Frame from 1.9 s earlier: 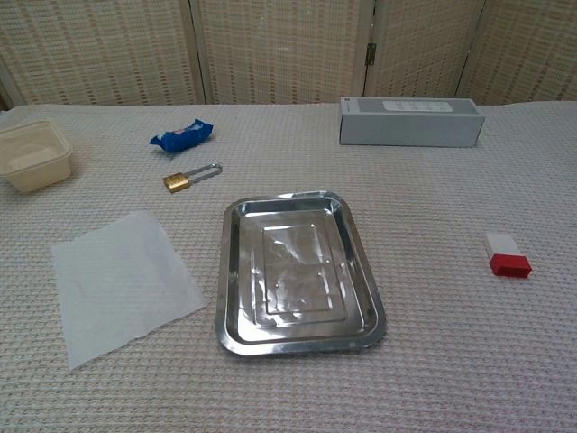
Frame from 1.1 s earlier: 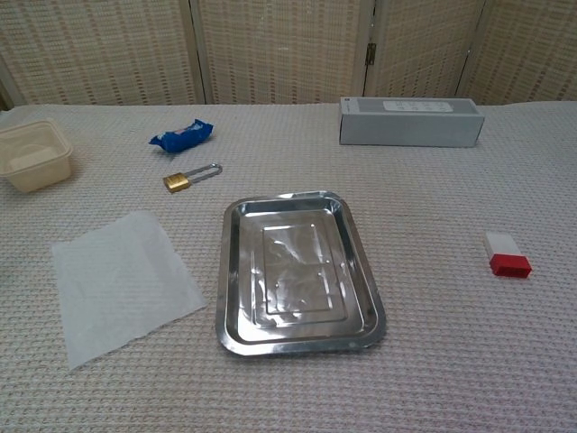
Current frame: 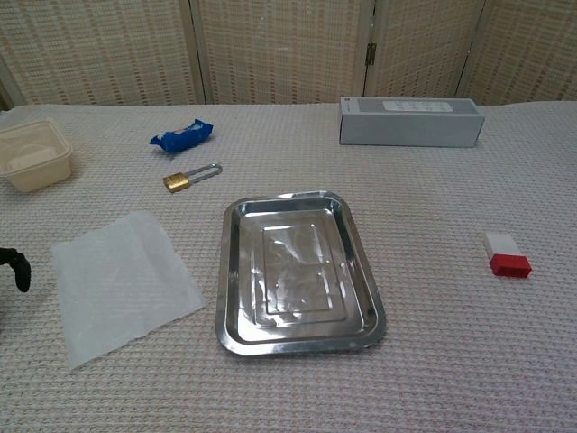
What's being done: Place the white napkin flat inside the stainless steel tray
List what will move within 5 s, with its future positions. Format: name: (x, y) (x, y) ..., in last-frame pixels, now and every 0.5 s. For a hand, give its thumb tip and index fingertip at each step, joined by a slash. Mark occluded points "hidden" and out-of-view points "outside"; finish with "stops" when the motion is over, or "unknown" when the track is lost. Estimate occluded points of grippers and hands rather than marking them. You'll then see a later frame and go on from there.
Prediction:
white napkin: (122, 285) (122, 285) (125, 281) (131, 265) (132, 234) (177, 210) (264, 252) (290, 266) (294, 267) (289, 271) (285, 272)
left robot hand: (1, 330)/(24, 290) (44, 318)/(65, 281) (76, 311)/(107, 269) (80, 289)/(92, 270) (78, 253)/(92, 231) (126, 223)/(139, 199) (213, 259)/(225, 238) (247, 275)/(258, 257) (248, 277)/(289, 218) (241, 275)/(299, 184) (240, 275)/(311, 190)

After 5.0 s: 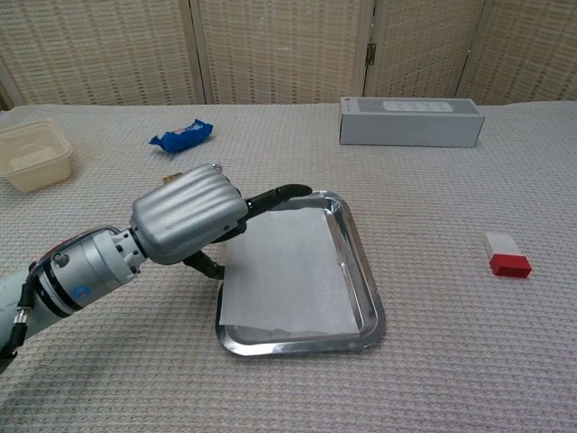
white napkin: (285, 272) (279, 272) (270, 264) (279, 269) (282, 272) (282, 272) (284, 273) (290, 274) (295, 272) stops
left robot hand: (240, 275)/(311, 190) (235, 269)/(312, 192) (229, 245)/(310, 170) (187, 242)/(271, 170) (138, 240)/(224, 174) (131, 278)/(219, 231) (152, 316)/(235, 283) (168, 324)/(244, 300) (171, 320)/(245, 295) (171, 317)/(246, 290) (184, 316)/(262, 286)

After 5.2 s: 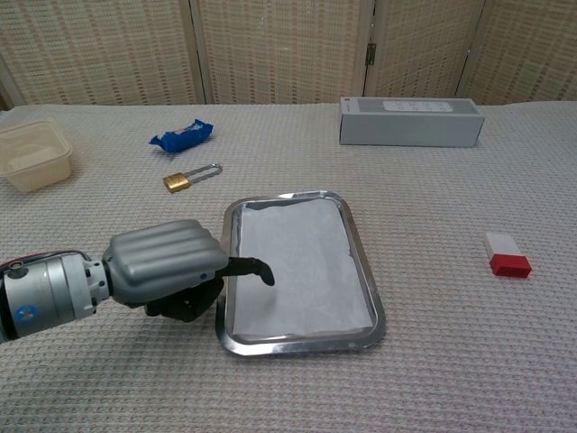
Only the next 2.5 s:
left robot hand: (193, 316)/(272, 284) (198, 326)/(275, 295) (195, 329)/(273, 298) (194, 331)/(272, 300) (197, 309)/(275, 275) (125, 255)/(204, 199)

